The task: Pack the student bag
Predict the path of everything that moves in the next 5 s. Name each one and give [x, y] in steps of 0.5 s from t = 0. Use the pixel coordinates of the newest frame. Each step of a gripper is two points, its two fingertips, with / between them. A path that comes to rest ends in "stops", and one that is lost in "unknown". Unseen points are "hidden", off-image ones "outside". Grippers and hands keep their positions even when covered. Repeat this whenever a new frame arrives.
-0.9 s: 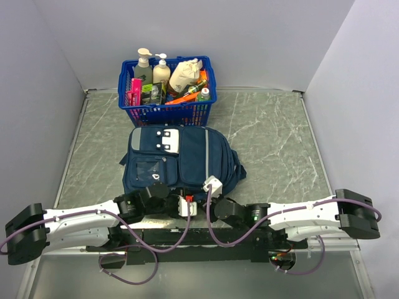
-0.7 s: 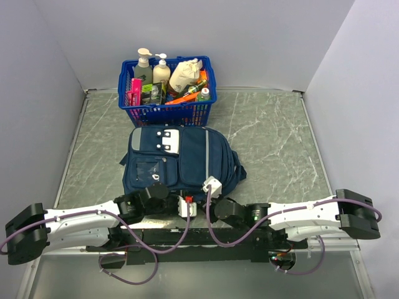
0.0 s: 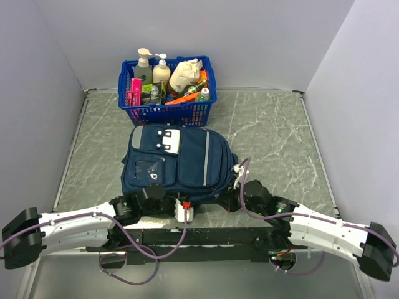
navy blue backpack: [179, 164] [175, 164] [172, 166] [174, 167] [174, 168] [174, 168] [172, 168] [168, 169] [176, 170] [181, 173] [181, 174]
robot's left gripper: [187, 199]/[187, 199] [177, 198]/[177, 199] [164, 187]/[169, 207] [204, 182]/[206, 204] [217, 187]/[217, 209] [217, 191]/[219, 204] [216, 199]/[216, 199] [197, 212]/[197, 212] [185, 213]/[185, 213] [180, 203]/[169, 221] [215, 181]/[214, 201]
robot's right gripper: [216, 200]/[216, 200] [227, 189]/[227, 189] [224, 185]/[224, 185] [221, 197]/[221, 197] [221, 197]/[221, 197] [221, 199]/[221, 199] [222, 198]/[222, 198] [226, 189]/[226, 189] [234, 181]/[234, 181] [235, 194]/[235, 194] [228, 196]/[228, 196]

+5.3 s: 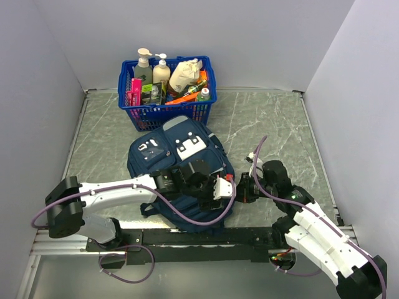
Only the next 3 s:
navy blue backpack: [181, 174] [181, 174] [180, 177] [179, 181] stops
robot's left gripper: [221, 191]/[221, 209] [224, 202]/[223, 206] [217, 208]/[217, 208] [193, 216]/[193, 216] [192, 217]/[192, 217] [222, 138]/[227, 163] [125, 84]/[146, 90]
robot's right gripper: [228, 196]/[228, 196] [228, 197]/[228, 197] [229, 196]/[229, 196] [227, 191]/[227, 191] [224, 178]/[224, 178] [224, 152]/[238, 153] [238, 145]/[255, 150]

